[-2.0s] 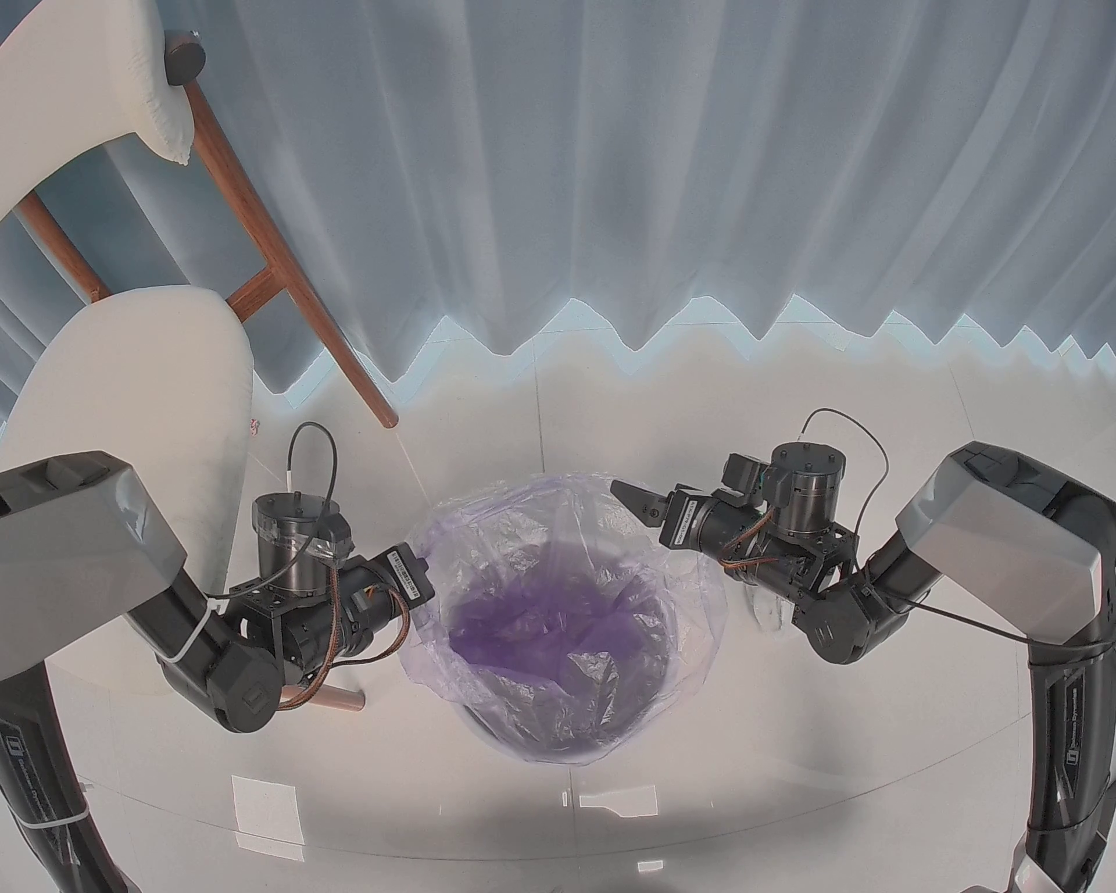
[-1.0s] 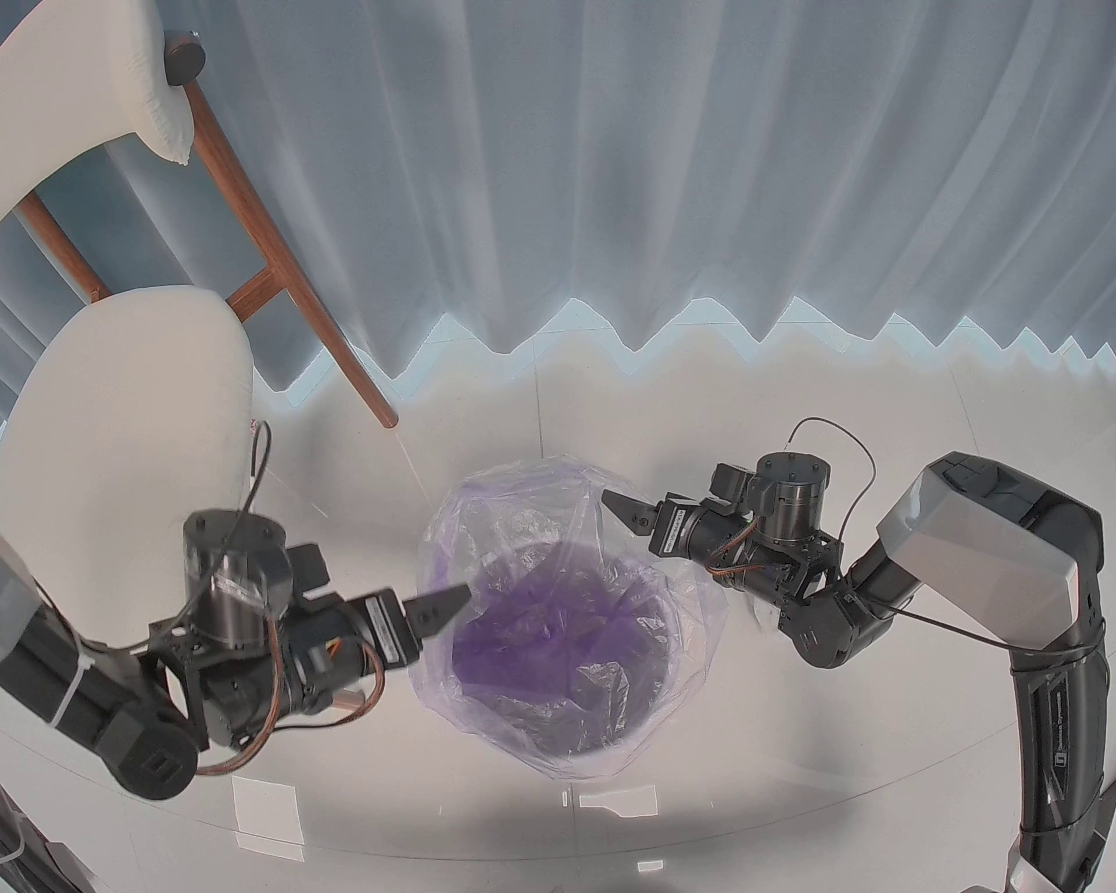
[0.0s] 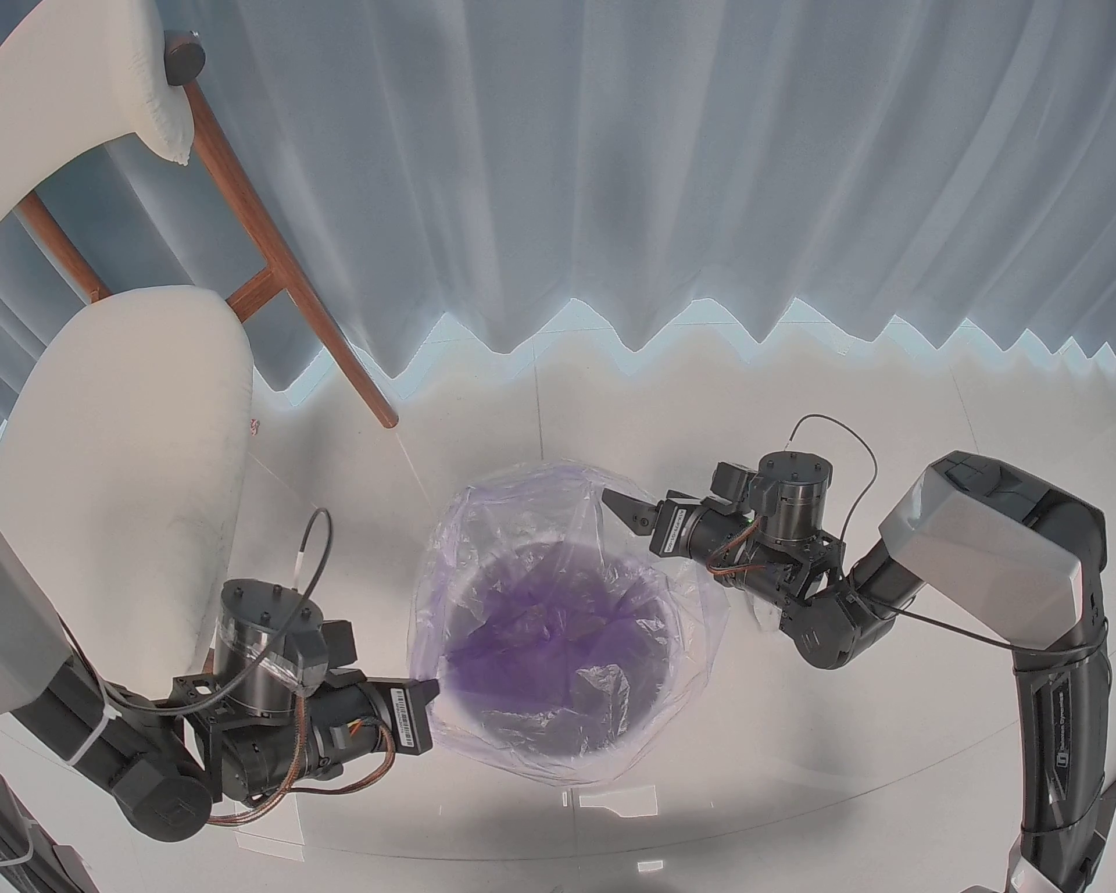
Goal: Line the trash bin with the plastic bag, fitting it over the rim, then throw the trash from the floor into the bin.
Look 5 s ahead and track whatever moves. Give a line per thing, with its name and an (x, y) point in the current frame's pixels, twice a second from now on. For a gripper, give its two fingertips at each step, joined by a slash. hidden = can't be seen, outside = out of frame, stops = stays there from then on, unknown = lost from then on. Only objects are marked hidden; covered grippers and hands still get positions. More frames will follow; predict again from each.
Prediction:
robot's left gripper: (431, 686)/(438, 686) (409, 714)/(413, 714) (379, 637)/(382, 636) (390, 649)/(393, 647) (401, 695)/(405, 694) (418, 724)/(425, 722) (377, 741)/(455, 726) (381, 716)/(453, 689) (483, 780)/(559, 752) (474, 807)/(548, 777) (490, 790)/(560, 754)
robot's right gripper: (609, 498)/(671, 501) (611, 496)/(672, 499) (610, 471)/(671, 477) (611, 471)/(670, 478) (618, 488)/(677, 493) (646, 505)/(703, 511) (691, 510)/(745, 528) (742, 565)/(791, 598) (712, 621)/(760, 653) (681, 635)/(730, 662) (696, 656)/(705, 660)

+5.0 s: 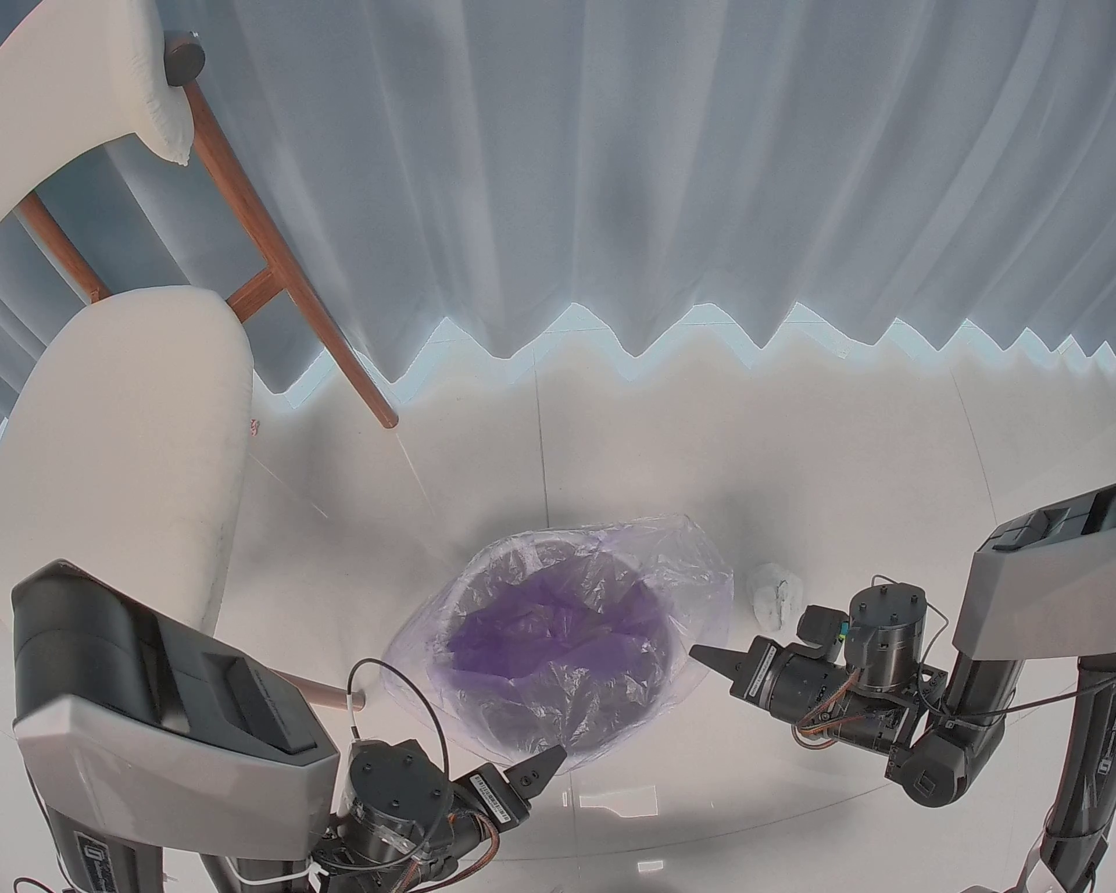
purple plastic bag: (561, 640) (562, 647) (563, 656) (565, 671) stops
robot's left gripper: (490, 790)/(560, 754) (495, 771)/(544, 742) (507, 774)/(510, 773) (492, 838)/(496, 838) (472, 852)/(476, 852) (463, 818)/(467, 818) (456, 785)/(460, 785) (384, 671)/(388, 670) (282, 602)/(287, 598) (238, 532)/(298, 487) (241, 571)/(322, 555)
robot's right gripper: (696, 656)/(705, 660) (695, 665)/(698, 667) (703, 686)/(706, 687) (704, 738)/(708, 739) (714, 744)/(718, 744) (706, 713)/(710, 713) (692, 708)/(751, 720) (769, 639)/(818, 663) (936, 522)/(962, 569) (966, 516)/(988, 565) (884, 603)/(922, 644)

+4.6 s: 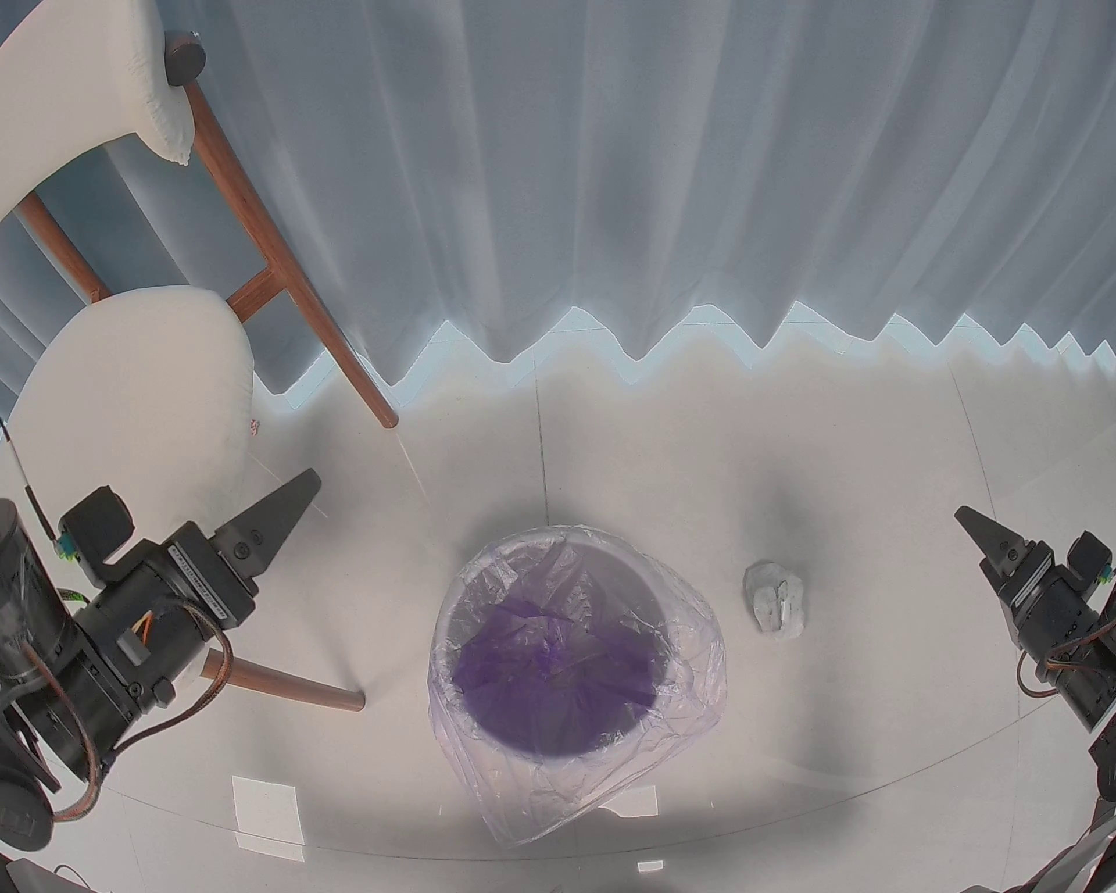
purple plastic bag: (567, 673) (567, 673) (567, 673) (567, 673) (567, 673) (567, 673) (567, 673) (565, 673) (559, 673) (548, 663) (566, 646)
round trash bin: (560, 651) (560, 651) (560, 651) (560, 651) (560, 651) (560, 651) (560, 651) (560, 650) (558, 649) (549, 638) (574, 618)
robot's left gripper: (247, 526)/(315, 484) (222, 576)/(298, 563) (163, 660)/(233, 680) (147, 653)/(227, 703) (119, 628)/(195, 669) (96, 601)/(169, 639) (72, 577)/(141, 610) (55, 558)/(121, 587) (41, 546)/(105, 575) (41, 546)/(103, 578) (80, 528)/(141, 567)
robot's right gripper: (961, 519)/(983, 570) (874, 608)/(913, 644) (854, 590)/(892, 637) (782, 593)/(842, 632) (753, 611)/(827, 642) (673, 681)/(761, 695) (620, 690)/(705, 703) (604, 672)/(686, 688) (599, 660)/(679, 677) (644, 661)/(655, 664) (681, 637)/(692, 641)

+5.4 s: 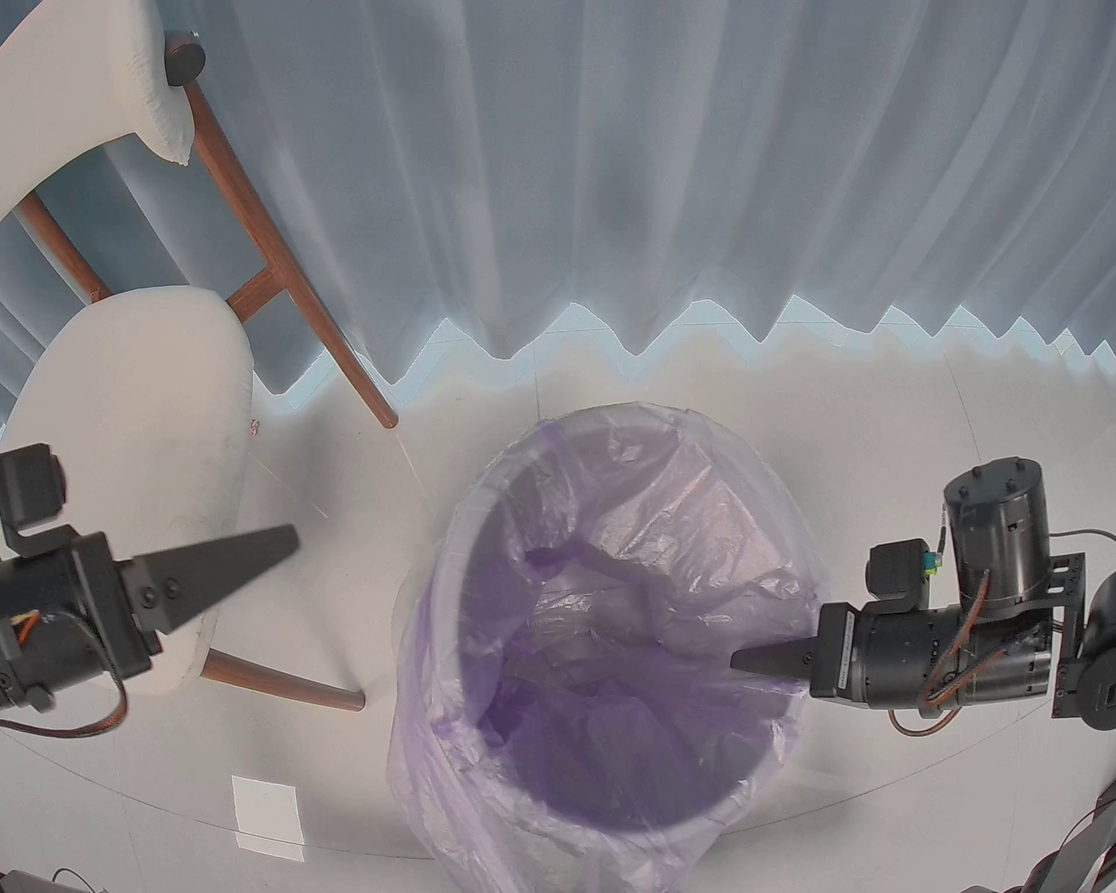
purple plastic bag: (605, 654) (616, 656) (624, 656) (619, 653) (609, 655) (604, 640) (599, 626) (595, 614) (600, 615) (604, 616) (617, 593)
round trash bin: (623, 628) (635, 632) (645, 634) (641, 630) (632, 629) (626, 609) (620, 590) (617, 575) (625, 583) (633, 591) (648, 570)
robot's left gripper: (228, 550)/(291, 541) (324, 608)/(406, 613) (355, 631)/(439, 640) (355, 616)/(437, 622) (330, 587)/(404, 590) (348, 600)/(424, 611) (354, 624)/(432, 658) (348, 644)/(428, 687) (323, 602)/(401, 622) (316, 588)/(397, 597) (290, 610)/(369, 615)
robot's right gripper: (738, 665)/(747, 667) (760, 675)/(769, 677) (757, 674)/(766, 676) (754, 675)/(762, 677) (743, 670)/(752, 672) (733, 660)/(742, 663) (728, 649)/(737, 653) (724, 628)/(732, 633) (733, 668)/(741, 671) (743, 663)/(751, 666) (755, 630)/(762, 634)

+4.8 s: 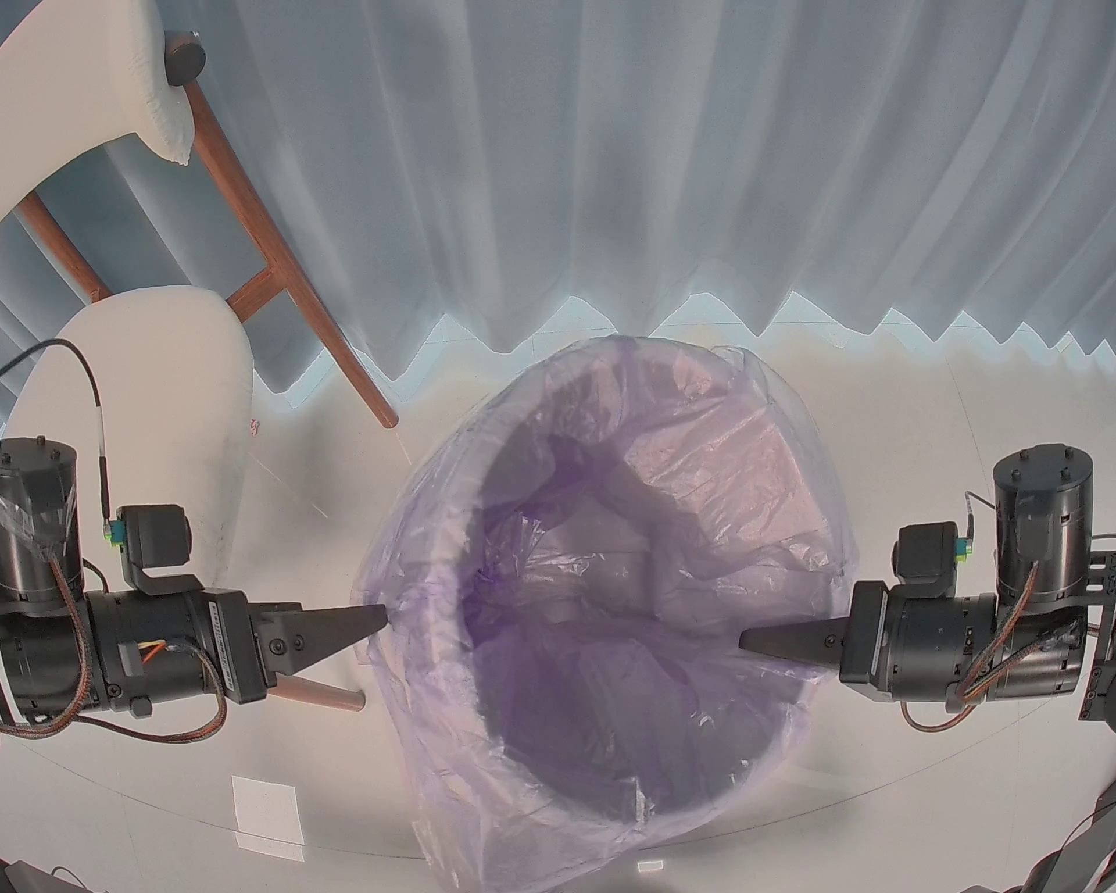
purple plastic bag: (607, 609) (632, 570) (658, 531) (668, 508) (661, 517) (656, 522) (657, 515) (656, 525) (618, 555) (544, 577) (537, 651)
round trash bin: (640, 584) (661, 547) (682, 511) (683, 492) (666, 498) (658, 501) (660, 498) (652, 514) (599, 550) (517, 574) (504, 648)
robot's left gripper: (303, 609)/(382, 617) (277, 599)/(353, 600) (261, 567)/(334, 567) (370, 547)/(482, 562) (488, 566)/(618, 574) (490, 597)/(615, 560) (531, 582)/(559, 572) (532, 594)/(549, 589) (451, 600)/(466, 596) (364, 611)/(379, 608) (375, 625)/(387, 626)
robot's right gripper: (748, 645)/(756, 649) (775, 618)/(782, 623) (807, 572)/(814, 579) (790, 541)/(800, 547) (773, 532)/(784, 538) (765, 528)/(776, 533) (763, 522)/(774, 528) (728, 497)/(796, 537) (766, 538)/(838, 581) (796, 537)/(857, 579) (787, 607)/(844, 610)

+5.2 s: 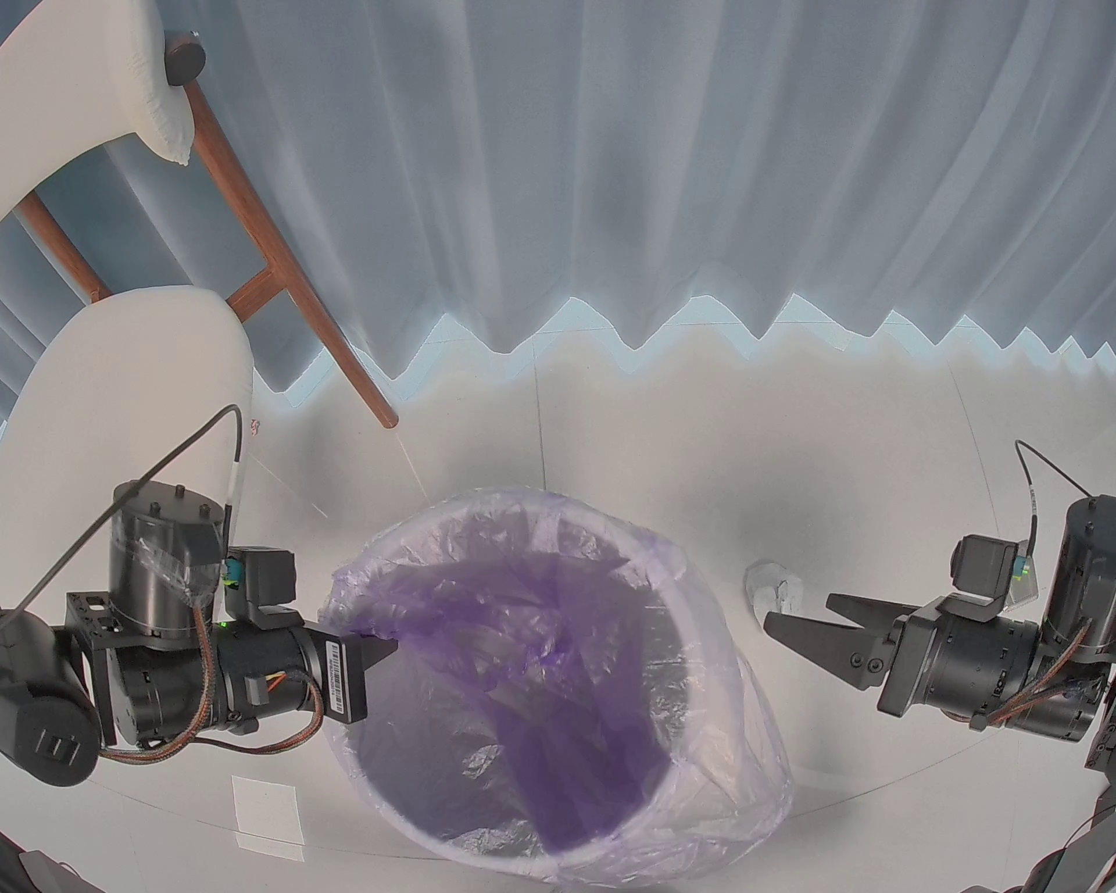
purple plastic bag: (551, 691) (548, 713) (554, 695) (561, 677) (567, 666) (570, 652) (556, 623) (545, 620) (541, 595) (595, 473) (600, 481)
round trash bin: (514, 685) (514, 708) (522, 689) (529, 669) (534, 658) (539, 640) (541, 614) (539, 610) (539, 583) (591, 459) (600, 466)
robot's left gripper: (385, 639)/(397, 642) (388, 641)/(400, 645) (394, 613)/(405, 616) (401, 584)/(413, 586) (406, 578)/(418, 580) (405, 564)/(417, 565) (397, 541)/(409, 541) (391, 536)/(403, 536) (387, 518)/(399, 517) (431, 436)/(444, 429) (445, 442)/(458, 436)
robot's right gripper: (774, 626)/(834, 609) (795, 575)/(829, 617) (788, 619)/(808, 693) (770, 586)/(769, 687) (761, 604)/(760, 631) (768, 616)/(769, 622) (739, 574)/(740, 580) (723, 533)/(726, 545) (757, 575)/(783, 660) (770, 593)/(802, 658) (746, 596)/(774, 658)

